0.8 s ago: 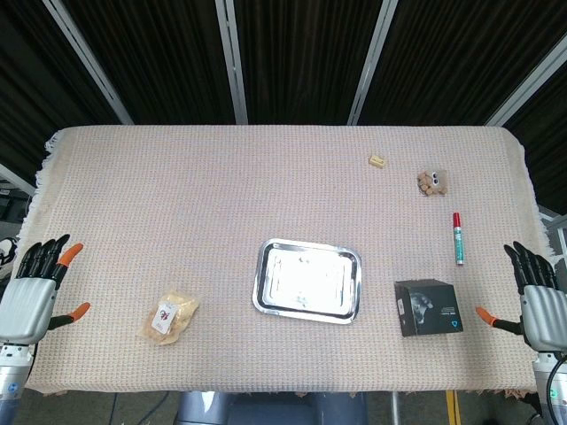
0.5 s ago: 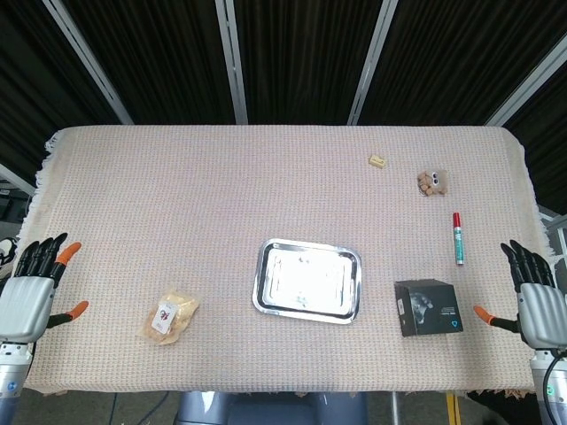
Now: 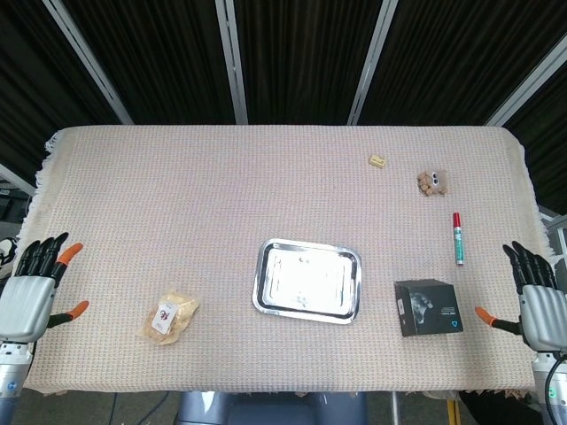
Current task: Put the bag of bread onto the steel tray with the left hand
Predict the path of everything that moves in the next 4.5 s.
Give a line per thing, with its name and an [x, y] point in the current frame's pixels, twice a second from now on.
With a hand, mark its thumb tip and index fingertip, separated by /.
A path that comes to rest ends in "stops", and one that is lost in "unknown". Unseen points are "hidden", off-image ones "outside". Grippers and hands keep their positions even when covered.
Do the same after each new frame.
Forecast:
clear bag of bread with white label: [169, 318] [169, 318] [169, 318] [169, 318] [177, 313] [194, 295] [252, 280] [288, 279] [299, 279] [299, 278]
left robot hand: [88, 302]/[81, 244] [91, 302]/[87, 244] [125, 326]/[138, 270] [154, 346]/[180, 293] [167, 333]/[187, 292] [185, 310]/[201, 274] [238, 292]/[258, 261] [279, 288]/[304, 252] [263, 280]/[285, 231] [168, 285]/[175, 224]
right robot hand: [476, 308]/[503, 245] [477, 308]/[505, 245] [479, 310]/[508, 247] [481, 311]/[512, 249] [481, 311]/[511, 249] [480, 310]/[509, 247] [483, 312]/[513, 250] [485, 315]/[516, 252] [486, 314]/[515, 250] [487, 309]/[513, 247]

